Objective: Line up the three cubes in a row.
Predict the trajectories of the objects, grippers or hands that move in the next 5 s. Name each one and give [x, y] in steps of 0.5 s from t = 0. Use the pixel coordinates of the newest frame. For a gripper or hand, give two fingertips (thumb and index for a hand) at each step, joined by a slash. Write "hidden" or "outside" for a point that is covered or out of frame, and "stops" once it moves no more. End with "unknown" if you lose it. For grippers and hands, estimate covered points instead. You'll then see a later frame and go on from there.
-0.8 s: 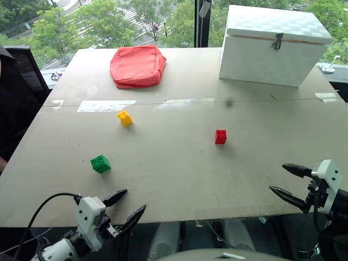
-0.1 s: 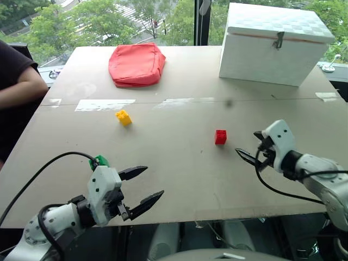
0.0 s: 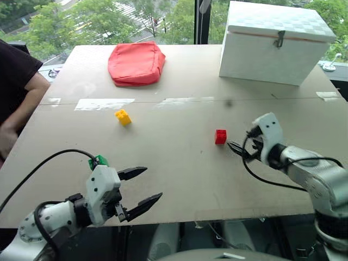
red toy brick: [220, 137] [219, 135] [214, 135] [204, 137] [197, 137] [200, 137] [201, 136] [202, 135] [202, 135] stops
green toy brick: [99, 164] [94, 166] [92, 167] [90, 168] [89, 169] [89, 169] [89, 169] [89, 168] [90, 167] [91, 166] [129, 152]
yellow toy brick: [123, 118] [120, 119] [117, 119] [115, 120] [114, 121] [114, 121] [114, 121] [114, 120] [115, 120] [116, 120] hidden
left gripper: [147, 168]/[163, 192] [151, 164]/[166, 189] [152, 163]/[167, 189] [149, 164]/[165, 190] [146, 167]/[162, 192] [145, 166]/[161, 191] [146, 166]/[162, 192] [131, 164]/[145, 185] [111, 161]/[123, 177] [92, 158]/[101, 168] [131, 143]/[137, 155]
right gripper: [246, 132]/[227, 143] [230, 130]/[214, 137] [217, 130]/[204, 136] [203, 130]/[198, 142] [194, 129]/[194, 144] [197, 130]/[196, 144] [197, 127]/[199, 148] [202, 129]/[205, 155] [209, 132]/[211, 163] [216, 135]/[217, 172] [230, 135]/[225, 168]
human hand: [10, 150]/[4, 160] [8, 148]/[3, 157] [7, 147]/[2, 156] [5, 147]/[1, 156] [5, 147]/[1, 155] [4, 147]/[1, 155] [4, 147]/[1, 154] [5, 146]/[1, 154] stops

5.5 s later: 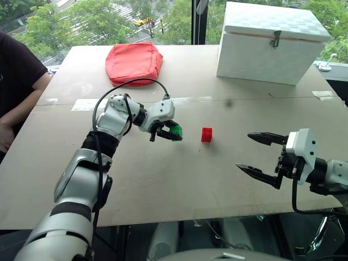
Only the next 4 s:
yellow toy brick: hidden hidden hidden [120, 118] [122, 117] [133, 120] [147, 129] [147, 134] [150, 134]
left gripper: [179, 126]/[182, 139] [182, 126]/[185, 140] [172, 113]/[176, 128] [131, 101]/[142, 115] [116, 113]/[126, 123] [132, 117]/[139, 128] [147, 124]/[151, 137] [147, 128]/[150, 142] [151, 126]/[152, 142]
right gripper: [247, 135]/[235, 164] [252, 139]/[240, 168] [252, 139]/[241, 169] [246, 137]/[237, 167] [243, 138]/[234, 167] [244, 140]/[233, 170] stops

